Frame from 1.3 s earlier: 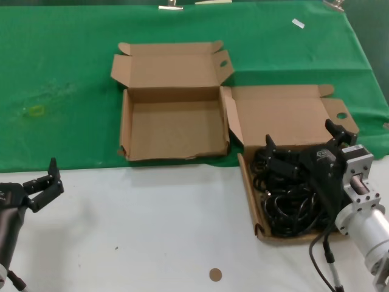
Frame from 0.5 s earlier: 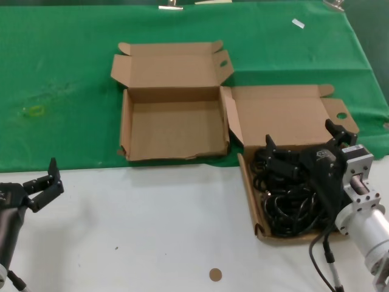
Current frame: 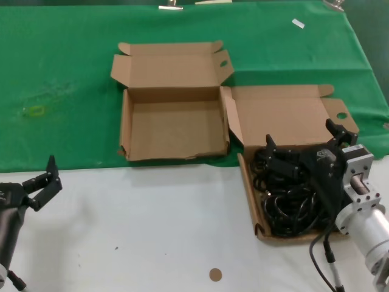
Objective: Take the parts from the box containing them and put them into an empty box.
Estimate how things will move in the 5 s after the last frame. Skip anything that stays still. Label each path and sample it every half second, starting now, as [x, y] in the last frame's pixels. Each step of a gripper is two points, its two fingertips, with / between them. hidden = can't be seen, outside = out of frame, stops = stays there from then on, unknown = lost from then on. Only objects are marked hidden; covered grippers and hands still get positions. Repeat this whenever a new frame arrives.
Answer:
bundled black power cord: [301, 199] [301, 199] [301, 199] [301, 199] [301, 199] [301, 199] [301, 199] [302, 199] [302, 198] [294, 190] [262, 161]
robot's left gripper: outside/[54, 158] outside/[46, 154] [11, 153]/[35, 151] [19, 151]/[27, 151] stops
robot's right gripper: [271, 139]/[328, 124] [277, 130]/[335, 113] [287, 129]/[344, 97] [290, 149]/[327, 96] [317, 183]/[325, 121] [331, 215]/[320, 153] [323, 216]/[309, 162] [317, 212]/[306, 173] [312, 208]/[307, 191] [309, 194]/[307, 188] [288, 161]/[287, 156]

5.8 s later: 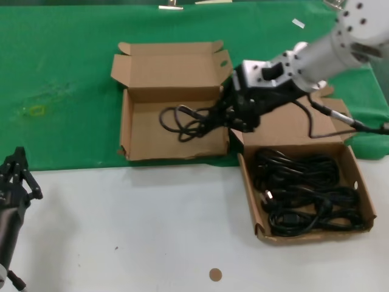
bundled black power cord: [204, 121] [169, 114] [168, 104] [163, 131] stops
robot's left gripper: [21, 151]/[26, 151] [21, 151]/[26, 151] [21, 151]/[26, 151] [21, 151]/[26, 151] [21, 151]/[26, 151] [13, 152]/[33, 151] [1, 156]/[44, 153] outside/[52, 157] outside/[55, 158] stops
robot's right gripper: [209, 123]/[207, 118] [174, 116]/[173, 111] [171, 106]/[170, 100] [174, 109]/[171, 97] [171, 120]/[166, 89] [158, 133]/[164, 86] [164, 137]/[188, 89] [191, 136]/[231, 98] [237, 137]/[288, 113] [271, 139]/[328, 124] [271, 139]/[328, 124]

